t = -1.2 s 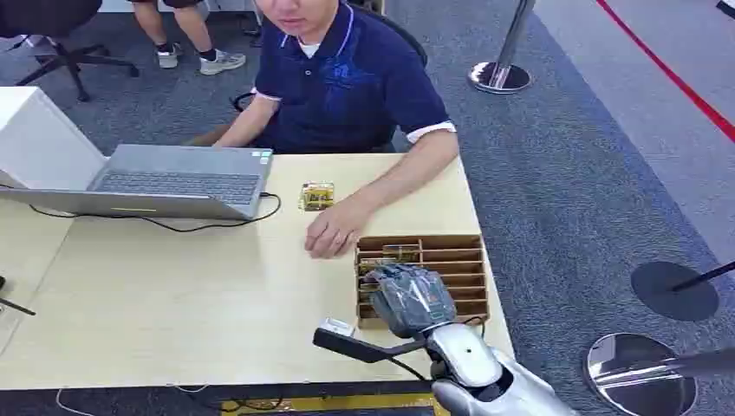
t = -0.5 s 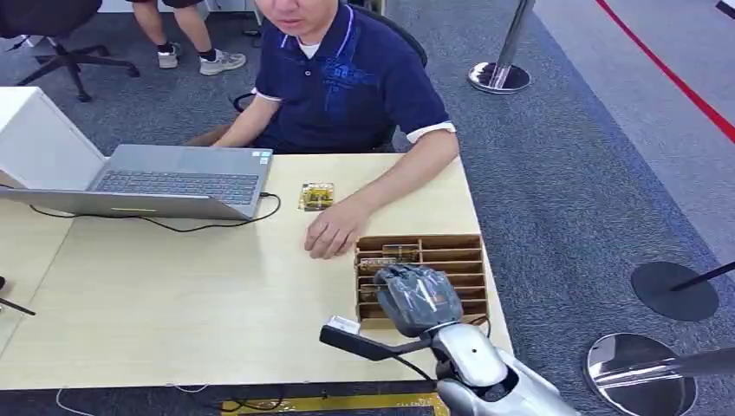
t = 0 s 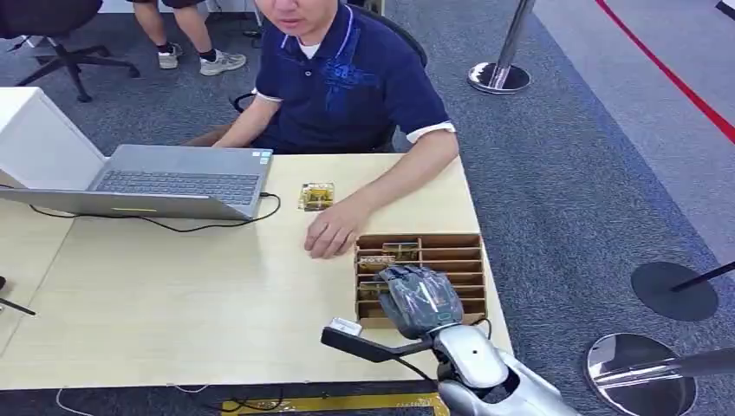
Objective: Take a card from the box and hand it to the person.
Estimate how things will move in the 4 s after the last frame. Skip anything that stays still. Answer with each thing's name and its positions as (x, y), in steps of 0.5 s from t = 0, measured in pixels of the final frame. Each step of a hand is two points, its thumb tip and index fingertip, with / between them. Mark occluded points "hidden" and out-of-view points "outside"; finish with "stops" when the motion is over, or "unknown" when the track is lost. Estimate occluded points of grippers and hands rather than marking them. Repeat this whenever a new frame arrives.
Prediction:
brown cardboard divider box: (419, 280) (419, 280) (419, 280) (418, 279) (413, 273) (410, 269) stops
thin yellowish card: (376, 291) (376, 291) (374, 290) (373, 290) (387, 259) (386, 230) (369, 216) (351, 201) (333, 186)
dark yellow printed card: (400, 251) (400, 251) (400, 251) (399, 249) (399, 242) hidden hidden hidden (399, 236)
yellow card with white lettering: (376, 264) (376, 264) (376, 263) (375, 262) (373, 252) (372, 244) stops
yellow card with white lettering: hidden (403, 276) (403, 276) (401, 275) (396, 266) hidden hidden hidden (393, 261)
robot hand: (385, 296)/(376, 277) (385, 295)/(378, 282) (384, 294)/(378, 285) (382, 294)/(376, 285) (397, 266)/(394, 256) (397, 238)/(397, 228) (379, 224)/(380, 213) (390, 218)/(398, 188) (444, 225)/(467, 148)
human hand on the right: (310, 229)/(307, 248) (310, 229)/(307, 248) (310, 229)/(307, 248) (329, 199)/(313, 215) (349, 194)/(325, 207) (350, 197)/(329, 209) (352, 200)/(335, 210) (347, 195)/(335, 203) (333, 177)/(327, 186)

